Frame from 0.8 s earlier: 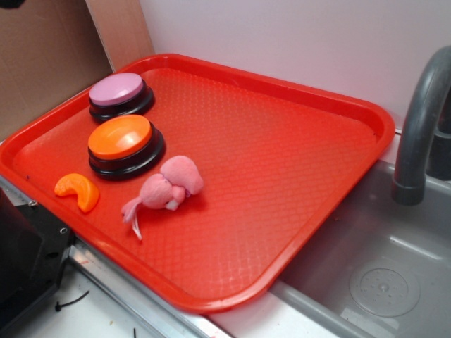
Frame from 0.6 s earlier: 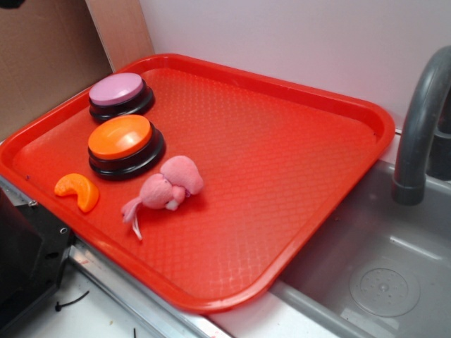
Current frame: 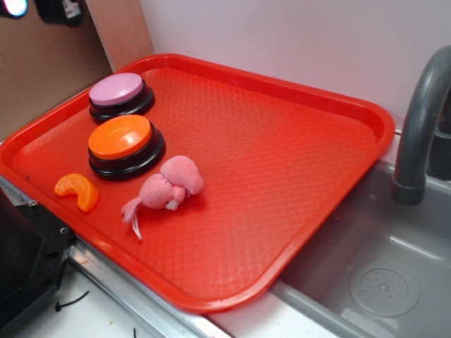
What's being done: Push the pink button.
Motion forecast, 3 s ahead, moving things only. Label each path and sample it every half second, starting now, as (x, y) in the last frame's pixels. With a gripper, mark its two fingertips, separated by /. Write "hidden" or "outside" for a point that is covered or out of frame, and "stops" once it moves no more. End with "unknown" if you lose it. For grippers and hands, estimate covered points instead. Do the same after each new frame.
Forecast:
robot's right gripper: (32, 17)/(79, 23) (75, 42)/(120, 49) (81, 74)/(124, 77) (100, 85)/(143, 83) (86, 86)/(130, 87) (72, 68)/(119, 72) (66, 58)/(114, 61)

